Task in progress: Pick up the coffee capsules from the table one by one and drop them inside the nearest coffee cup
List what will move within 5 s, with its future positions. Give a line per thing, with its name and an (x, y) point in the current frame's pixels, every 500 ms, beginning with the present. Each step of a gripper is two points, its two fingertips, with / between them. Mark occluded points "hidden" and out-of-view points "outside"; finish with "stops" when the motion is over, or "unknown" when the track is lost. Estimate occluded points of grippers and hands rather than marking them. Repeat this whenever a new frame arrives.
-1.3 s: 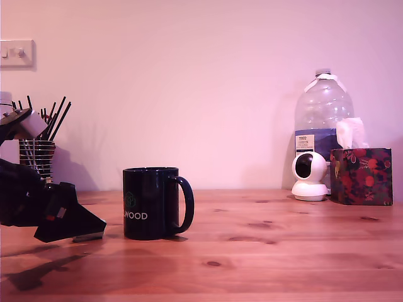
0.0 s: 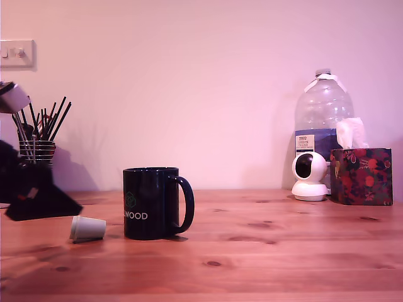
white coffee capsule: (88, 229) (88, 229) (88, 229) (88, 229) (88, 229) (88, 224) (86, 204) (93, 163) (116, 146) (139, 143) (150, 156)
gripper: (66, 206)/(83, 212) (54, 202)/(70, 210) (77, 202)/(90, 207) (84, 226)/(96, 231) (84, 231)/(95, 236) (86, 234)/(95, 237) (81, 210)/(91, 211) (86, 169)/(96, 167) (110, 163)/(120, 161) (135, 144)/(147, 142) (145, 157)/(158, 156)

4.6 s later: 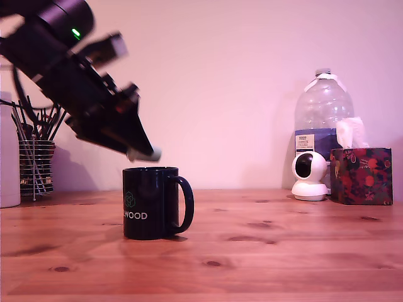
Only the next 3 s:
white coffee capsule: (144, 153) (151, 157) (148, 166) hidden hidden hidden hidden
gripper: (138, 155)/(150, 153) (146, 160)/(159, 158) (143, 170)/(156, 168) (141, 171)/(163, 170) (144, 168)/(159, 167) (145, 150)/(145, 150) (91, 136)/(91, 136)

